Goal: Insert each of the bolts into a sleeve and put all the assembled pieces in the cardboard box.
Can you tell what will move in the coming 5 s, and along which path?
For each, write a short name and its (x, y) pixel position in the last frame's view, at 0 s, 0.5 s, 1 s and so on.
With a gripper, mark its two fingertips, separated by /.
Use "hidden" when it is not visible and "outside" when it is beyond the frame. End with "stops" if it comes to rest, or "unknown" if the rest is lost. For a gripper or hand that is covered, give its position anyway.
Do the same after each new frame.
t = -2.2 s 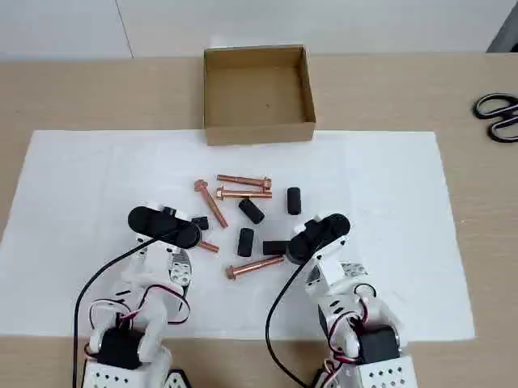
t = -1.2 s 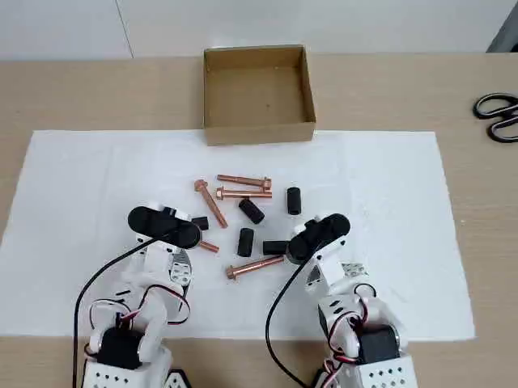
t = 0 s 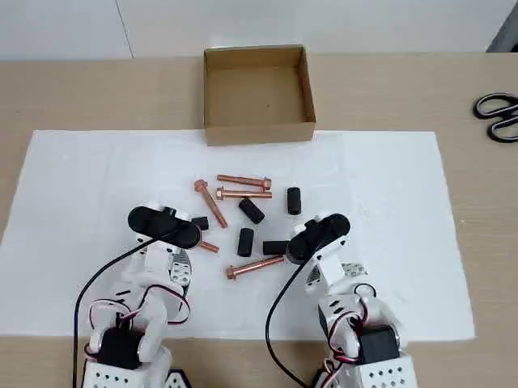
left gripper: (173, 236)/(179, 237) (173, 236)/(179, 237) (173, 235)/(178, 236) (169, 229)/(175, 230) (164, 215)/(170, 216) (155, 205)/(160, 205) (145, 194)/(151, 195) (135, 193)/(140, 193) stops
right gripper: (302, 247)/(308, 244) (302, 247)/(308, 244) (302, 247)/(308, 244) (302, 247)/(308, 244) (320, 234)/(325, 231) (321, 217)/(326, 215) (322, 199)/(328, 198) (311, 196)/(320, 194) (293, 198)/(310, 195) (283, 200)/(307, 195) (282, 200)/(308, 196)

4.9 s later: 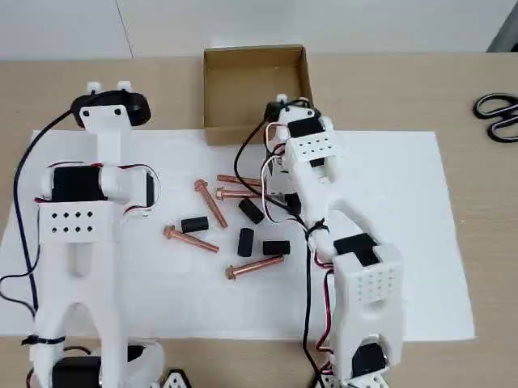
black sleeve: (294, 200) (295, 202) (291, 197) (284, 188) hidden hidden hidden hidden hidden hidden hidden
left gripper: (134, 194)/(139, 194) (134, 194)/(139, 194) (134, 194)/(139, 194) (134, 194)/(139, 194) (160, 195)/(166, 196) (171, 189)/(178, 190) (178, 183)/(189, 185) (191, 199)/(208, 199) (194, 195)/(220, 189) (190, 196)/(223, 182) (190, 201)/(221, 188)
right gripper: (282, 200)/(308, 196) (286, 200)/(305, 196) (283, 194)/(299, 191) (275, 185)/(293, 181) (320, 195)/(337, 194) (327, 214)/(345, 214) (325, 221)/(343, 221) stops

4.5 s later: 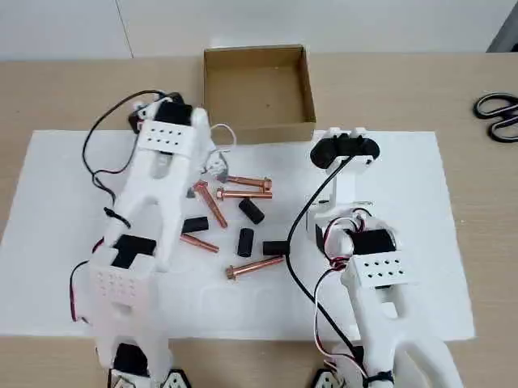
copper bolt: (210, 203) (210, 203) (208, 205) (205, 209) (207, 208) (214, 194) (236, 156) (237, 169) (241, 140) (245, 116) (260, 133)
black sleeve: hidden hidden hidden hidden hidden hidden hidden (293, 191) (298, 184) (298, 175) (287, 186)
left gripper: (190, 196)/(223, 182) (190, 201)/(221, 188) (187, 208)/(218, 196) (185, 214)/(213, 202) (191, 212)/(211, 202) (206, 192)/(217, 187) (228, 153)/(238, 148) (229, 159)/(241, 154) (231, 129)/(246, 127) (238, 103)/(256, 103) (252, 124)/(271, 126)
right gripper: (325, 221)/(343, 221) (325, 221)/(343, 221) (325, 221)/(343, 221) (325, 221)/(343, 221) (325, 221)/(343, 221) (325, 221)/(342, 220) (323, 219)/(340, 218) (291, 193)/(309, 188) (287, 179)/(306, 172) (286, 173)/(307, 163) (274, 183)/(295, 172)

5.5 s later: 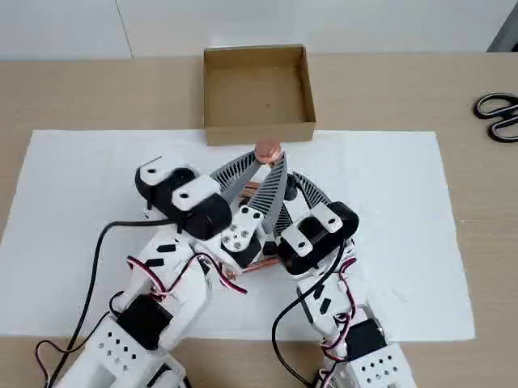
copper bolt: (268, 161) (263, 158) (261, 154) (265, 154) (275, 161) (278, 162) (279, 165) (279, 174) (279, 183) (284, 191) (306, 195)
black sleeve: (287, 186) (290, 182) (286, 186) (281, 191) (281, 191) (281, 191) (281, 191) (281, 191) (280, 192) (284, 193) (306, 199)
left gripper: (261, 152)/(283, 154) (255, 150)/(279, 151) (253, 147)/(275, 148) (255, 147)/(278, 149) (267, 155)/(289, 158) (270, 153)/(293, 158) (267, 152)/(292, 159) (242, 140)/(280, 152) (218, 128)/(269, 146) (195, 124)/(249, 144) (178, 154)/(193, 159)
right gripper: (274, 183)/(295, 172) (278, 179)/(297, 168) (274, 183)/(293, 171) (268, 187)/(287, 175) (268, 187)/(287, 175) (268, 187)/(287, 175) (268, 187)/(287, 175) (267, 187)/(287, 175) (267, 187)/(287, 175) (271, 189)/(292, 178) (295, 197)/(314, 189)

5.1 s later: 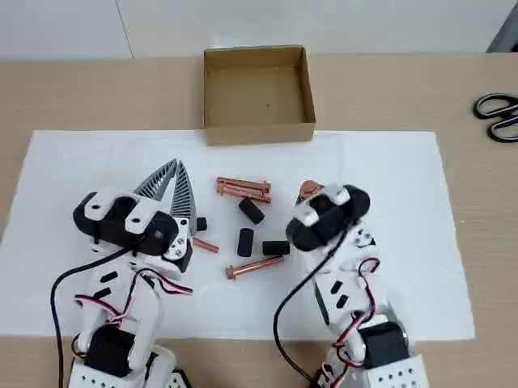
copper bolt: (311, 196) hidden hidden hidden hidden hidden hidden hidden hidden hidden (296, 93)
black sleeve: (311, 200) hidden hidden hidden hidden hidden hidden hidden hidden hidden (298, 96)
right gripper: (299, 199)/(319, 191) (306, 142)/(324, 136) (279, 95)/(295, 90) (284, 94)/(299, 89) (285, 95)/(308, 82) (284, 93)/(308, 80) (281, 98)/(305, 85) (286, 137)/(311, 123) (291, 175)/(316, 160) (290, 214)/(315, 199) (280, 248)/(304, 234)

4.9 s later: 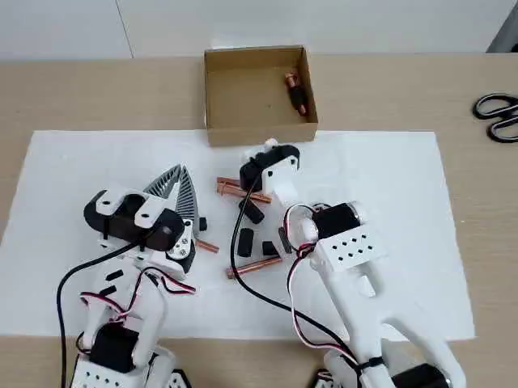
black sleeve: (276, 247) (276, 247) (276, 247) (276, 247) hidden hidden hidden (296, 201) hidden hidden hidden
copper bolt: (254, 268) (254, 268) (254, 268) (254, 268) (256, 272) (259, 280) (261, 288) stops
left gripper: (179, 165)/(185, 167) (179, 165)/(185, 167) (179, 165)/(185, 167) (179, 165)/(185, 167) (179, 165)/(185, 167) (179, 165)/(185, 167) (179, 165)/(185, 167) (179, 165)/(185, 167) (179, 165)/(185, 167) (179, 177)/(186, 179) (180, 197)/(187, 199)
right gripper: (282, 247)/(306, 233) (274, 253)/(299, 238) (269, 254)/(294, 238) (264, 254)/(289, 238) (263, 254)/(285, 238) (265, 252)/(280, 238) (266, 251)/(276, 238) (284, 218)/(294, 205) (302, 199)/(316, 188) (327, 210)/(344, 205) (351, 221)/(369, 221)

